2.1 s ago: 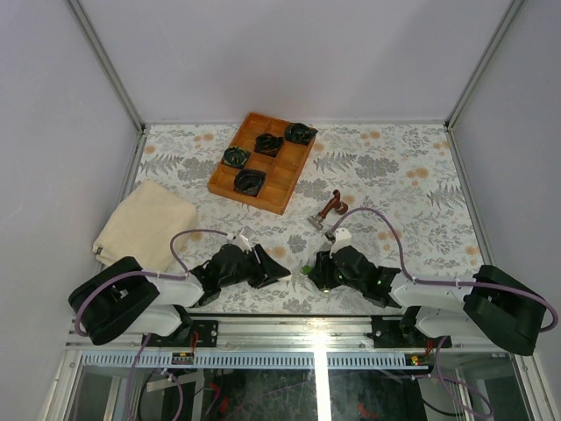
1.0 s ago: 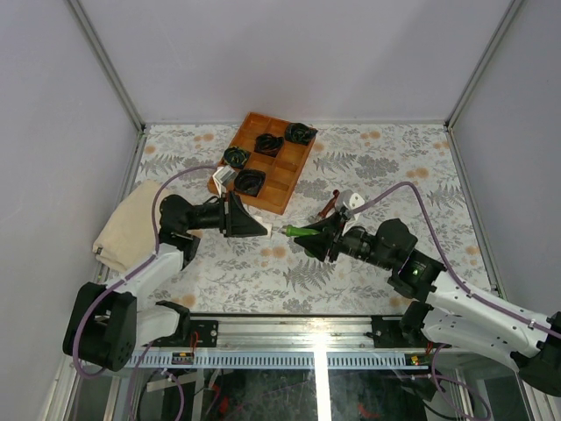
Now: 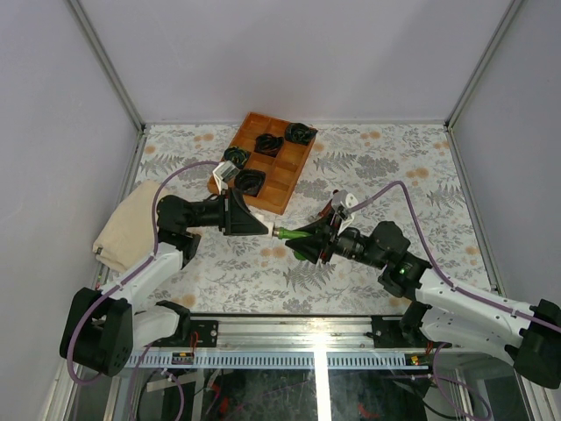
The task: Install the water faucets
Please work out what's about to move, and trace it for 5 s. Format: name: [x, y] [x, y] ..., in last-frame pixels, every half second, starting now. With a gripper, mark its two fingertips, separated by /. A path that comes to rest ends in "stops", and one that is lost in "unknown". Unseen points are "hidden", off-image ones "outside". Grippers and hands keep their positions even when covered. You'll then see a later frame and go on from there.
green faucet: [295, 238] [295, 238] [294, 238] [293, 240] [292, 241] [293, 243] [293, 247] [295, 250] [298, 249] [299, 246] [298, 243]
robot's left gripper: [271, 229]/[269, 228] [271, 228]/[269, 227] [272, 229]/[270, 228] [272, 226]/[271, 227] [272, 225]/[272, 230] [270, 228]/[268, 238] [272, 231]/[271, 244] [274, 235]/[272, 249] [275, 233]/[273, 248] [279, 231]/[275, 249] [274, 202]/[277, 241]
robot's right gripper: [286, 241]/[290, 232] [286, 240]/[289, 232] [283, 241]/[287, 233] [282, 240]/[286, 232] [280, 240]/[283, 235] [279, 247]/[279, 242] [277, 247]/[275, 245] [280, 251]/[277, 250] [284, 251]/[279, 250] [287, 248]/[282, 246] [286, 244]/[282, 242]

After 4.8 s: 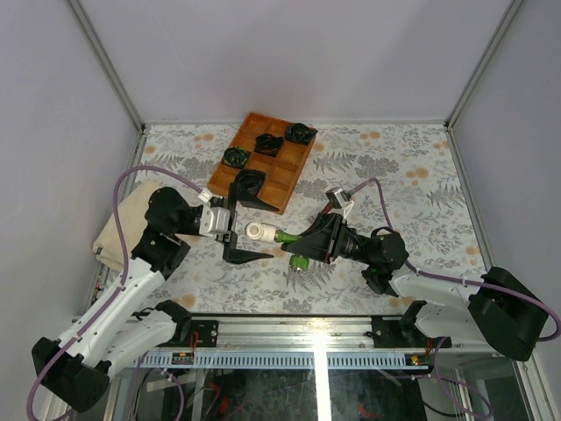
robot's left gripper: [280, 212]/[275, 254] [257, 188]/[267, 216] [251, 187]/[267, 189] [251, 210]/[265, 214] [263, 222]/[269, 227] [266, 222]/[268, 233] [264, 216]/[264, 258] [250, 199]/[261, 236] [265, 208]/[275, 217] [270, 223]/[273, 233] [271, 226]/[272, 234]
robot's right gripper: [286, 246]/[282, 244] [285, 242]/[282, 239] [284, 242]/[282, 238] [283, 241]/[282, 237] [285, 240]/[283, 236] [287, 241]/[283, 238] [289, 241]/[284, 240] [289, 242]/[287, 239] [291, 241]/[291, 235] [290, 242]/[289, 236] [287, 242]/[285, 238]

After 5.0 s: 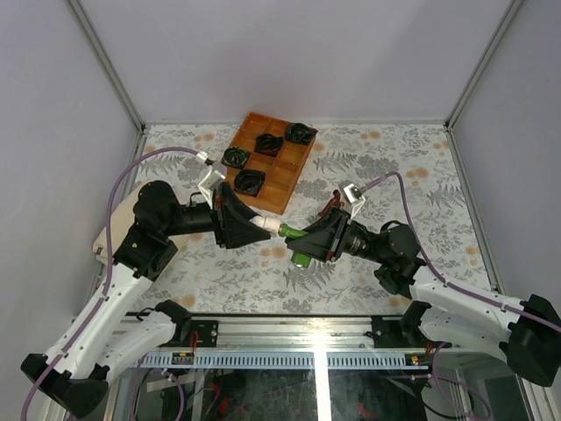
green faucet: [301, 240] [301, 245] [301, 246] [303, 235] [304, 226] [303, 226] [302, 230] [302, 234] [301, 239] [299, 246] [297, 234]
white pipe elbow fitting: [266, 225] [262, 234] [264, 237] [267, 229] [267, 223] [266, 224] [266, 227] [266, 231] [265, 234] [262, 241] [259, 233]
robot's left gripper: [272, 226]/[272, 234] [267, 234]/[267, 246] [271, 235]/[271, 246] [274, 229]/[276, 236] [271, 223]/[273, 228] [271, 227]/[273, 233] [271, 225]/[273, 230] [270, 231]/[271, 236] [271, 237]/[270, 243] [266, 239]/[266, 250] [264, 226]/[265, 237]
robot's right gripper: [288, 242]/[286, 238] [286, 243]/[282, 247] [294, 231]/[282, 245] [299, 239]/[296, 243] [296, 252]/[300, 242] [298, 238]/[303, 233] [306, 253]/[313, 233] [313, 246]/[330, 220] [291, 245]/[296, 234] [288, 239]/[287, 243] [298, 239]/[299, 239]

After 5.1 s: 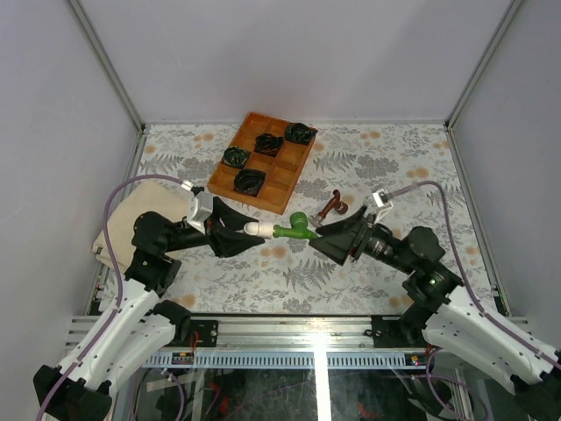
green faucet: [296, 229] [299, 234] [301, 239] [300, 235] [298, 232] [299, 225] [302, 225] [300, 230] [294, 240] [295, 237] [296, 232]
white pipe elbow fitting: [259, 229] [261, 230] [264, 230] [262, 228] [260, 226] [259, 218] [265, 218] [265, 223] [257, 240] [257, 235] [258, 229]
robot's left gripper: [265, 227]/[266, 237] [269, 230]/[269, 238] [270, 230]/[270, 237] [266, 228]/[267, 240] [265, 223]/[266, 234] [265, 218]/[266, 227] [269, 218]/[271, 224] [270, 223]/[271, 230] [262, 238]/[263, 249] [260, 227]/[262, 238] [264, 226]/[265, 236]
robot's right gripper: [309, 240]/[316, 229] [308, 252]/[320, 217] [298, 245]/[302, 233] [299, 243]/[296, 247] [310, 240]/[307, 241] [323, 250]/[341, 217] [308, 236]/[325, 202] [297, 234]/[301, 224] [291, 241]/[290, 243] [307, 234]/[308, 231] [311, 247]/[323, 216]

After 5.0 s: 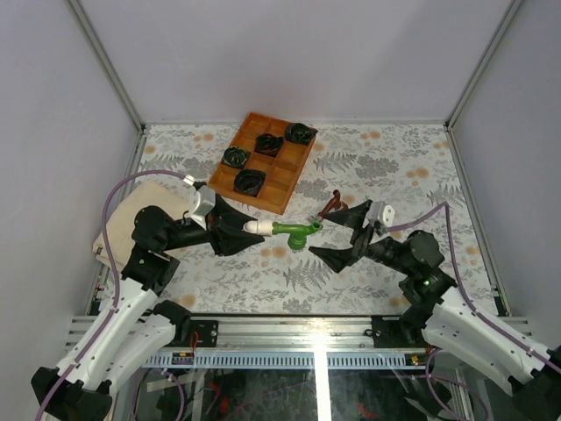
green faucet: [296, 232] [298, 228] [299, 223] [299, 219] [303, 201] [305, 206] [298, 216] [291, 225] [294, 225] [301, 218] [300, 222]
white pipe elbow fitting: [258, 228] [260, 224] [260, 219] [260, 215] [267, 195] [272, 199] [263, 215] [255, 229] [258, 227] [264, 216] [263, 221]
robot's left gripper: [264, 226]/[265, 236] [265, 221]/[267, 232] [264, 226]/[266, 238] [265, 213]/[267, 223] [269, 198]/[271, 203] [272, 202]/[274, 204] [267, 214]/[268, 220] [260, 230]/[261, 242] [260, 221]/[262, 232] [268, 217]/[269, 225] [267, 213]/[269, 222]
robot's right gripper: [309, 246]/[321, 215] [296, 232]/[297, 230] [302, 231]/[296, 242] [326, 245]/[338, 222] [327, 223]/[349, 192] [299, 214]/[312, 191] [293, 220]/[301, 206] [285, 228]/[283, 236] [313, 227]/[318, 217] [310, 234]/[327, 200] [295, 225]/[297, 219]

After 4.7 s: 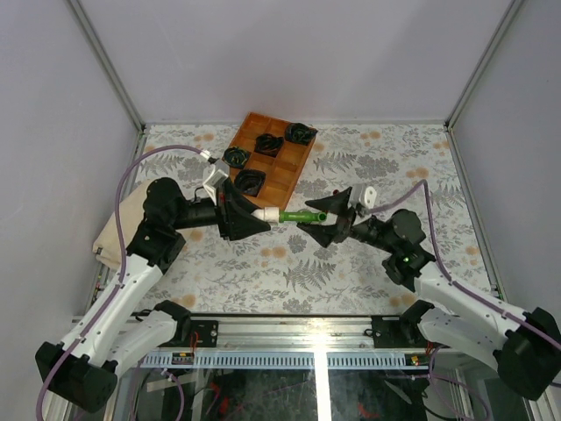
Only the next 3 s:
green faucet: [302, 218] [298, 226] [306, 230] [307, 231] [308, 232] [307, 235] [309, 249]
white pipe elbow fitting: [266, 215] [261, 226] [269, 231] [272, 235] [275, 238] [279, 243] [284, 254]
robot's left gripper: [270, 217]/[271, 225] [266, 222]/[268, 234] [272, 224]/[274, 235] [278, 229]/[280, 239] [275, 232]/[278, 242] [276, 242]/[281, 251] [286, 266]/[290, 268]
robot's right gripper: [298, 223]/[306, 202] [299, 232]/[297, 233] [310, 232]/[305, 239] [318, 230]/[311, 241] [323, 227]/[311, 244] [339, 232]/[347, 246] [349, 233]/[361, 247]

